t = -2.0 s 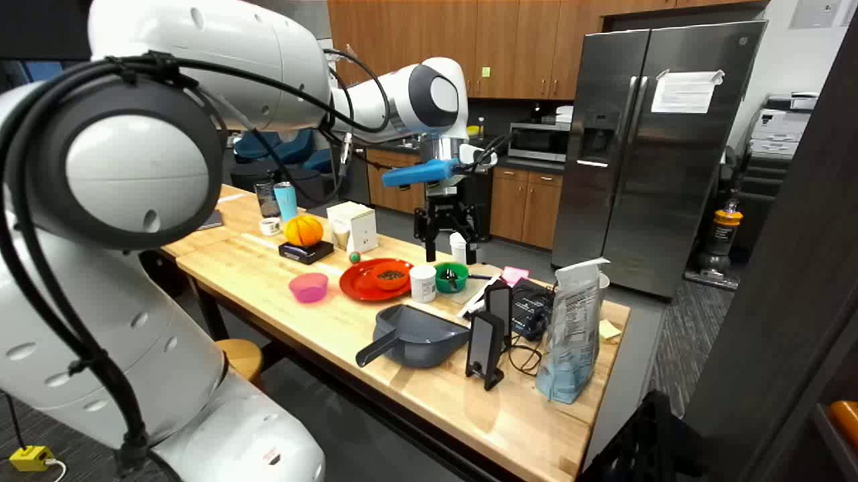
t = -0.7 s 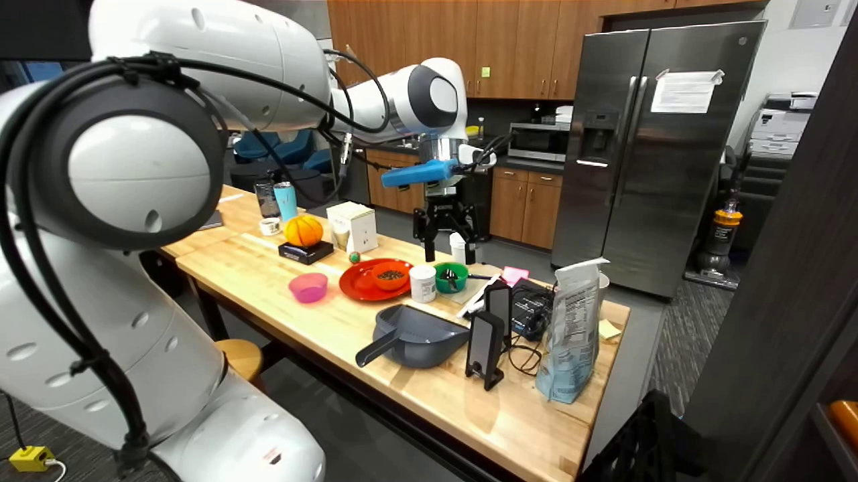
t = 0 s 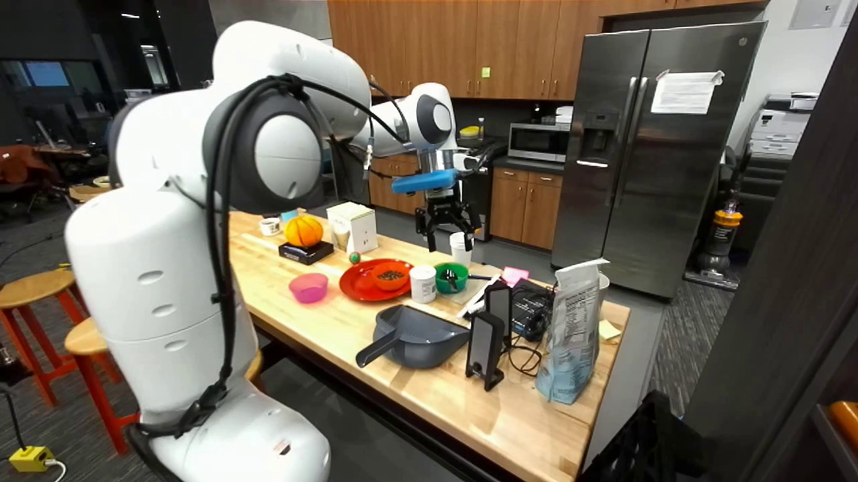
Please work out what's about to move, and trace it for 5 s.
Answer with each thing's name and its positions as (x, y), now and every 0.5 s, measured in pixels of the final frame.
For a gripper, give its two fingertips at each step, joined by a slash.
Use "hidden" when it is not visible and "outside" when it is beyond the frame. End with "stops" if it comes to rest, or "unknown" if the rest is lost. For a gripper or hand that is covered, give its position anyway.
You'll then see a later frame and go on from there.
gripper: (468, 252)/(435, 253) (482, 244)/(451, 246) (481, 232)/(449, 233) (466, 238)/(435, 235) (459, 249)/(427, 245) (461, 251)/(429, 247) (468, 257)/(437, 254) (464, 275)/(434, 272) (460, 288)/(429, 284) (460, 295)/(430, 290) (463, 296)/(432, 292)

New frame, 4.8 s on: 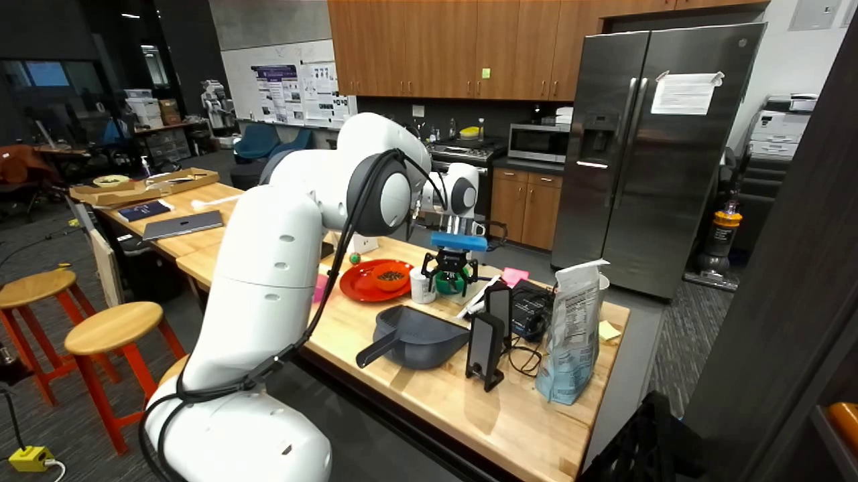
small black spoon: (450, 278) (450, 278) (450, 278) (450, 278) (450, 278) (451, 278) (453, 278) (456, 276) (458, 267) (456, 254) (450, 235)
gripper: (462, 296)/(431, 292) (466, 290)/(435, 288) (471, 284)/(441, 284) (472, 288)/(442, 288) (473, 293)/(444, 293) (472, 294)/(445, 293) (464, 296)/(454, 296) (464, 293)/(456, 293) (468, 280)/(460, 280) (466, 263)/(459, 264) (459, 247)/(452, 248)

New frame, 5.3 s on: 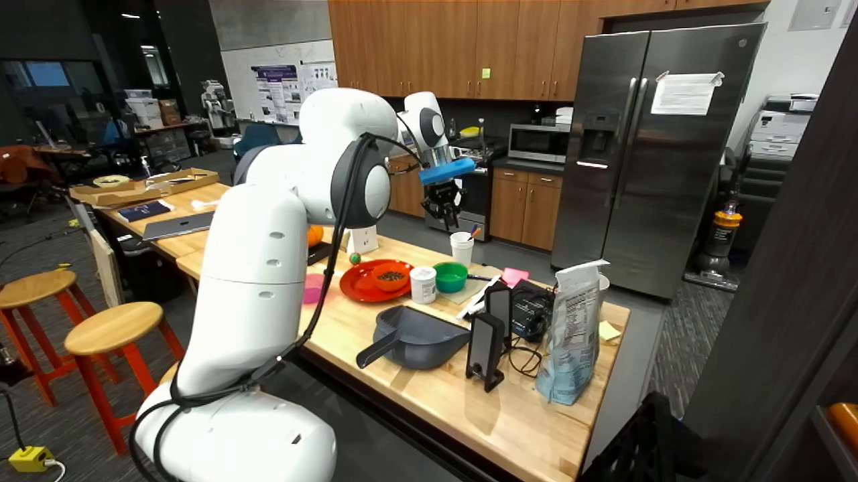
small black spoon: (446, 221) (438, 207) (423, 216) (411, 230) (404, 242) (400, 248) stops
gripper: (456, 228)/(449, 230) (450, 213)/(442, 216) (434, 222)/(426, 224) (419, 237)/(410, 237) (408, 248)/(399, 247) (408, 257)/(400, 256) (406, 259)/(397, 259) (403, 255)/(394, 257) stops

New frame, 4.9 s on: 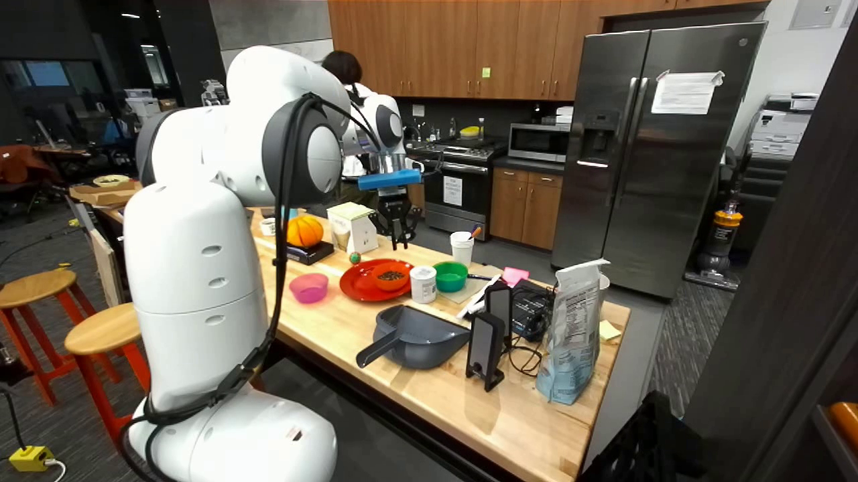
small black spoon: (397, 244) (396, 244) (386, 249) (376, 256) (381, 262) (386, 262) (389, 260) (392, 258) (392, 261) (393, 269) (398, 272)
gripper: (406, 250)/(397, 251) (405, 250)/(396, 251) (386, 253)/(378, 254) (383, 263)/(375, 264) (387, 272)/(379, 273) (400, 262)/(391, 263) (413, 254)/(405, 256) (414, 249)/(407, 252) (413, 252)/(406, 255) (414, 262)/(407, 264) (418, 267)/(412, 269)

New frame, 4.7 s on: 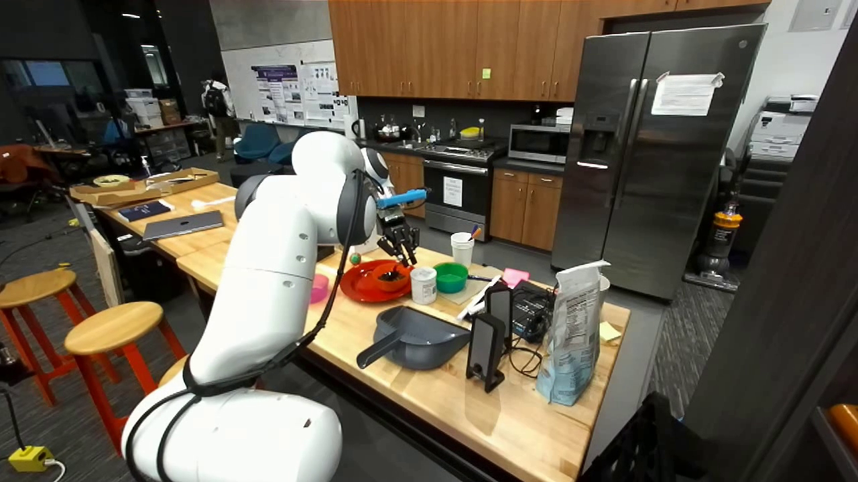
small black spoon: (393, 272) (400, 272) (408, 272) (413, 271) (405, 266) (400, 268) (404, 274) stops
gripper: (415, 264)/(408, 266) (421, 269)/(415, 271) (435, 267)/(429, 270) (437, 263)/(432, 266) (428, 257)/(422, 260) (421, 262)/(415, 265) (426, 270)/(419, 272) (436, 272)/(429, 274) (437, 268)/(431, 271) (432, 268)/(426, 270) (429, 271)/(423, 272)

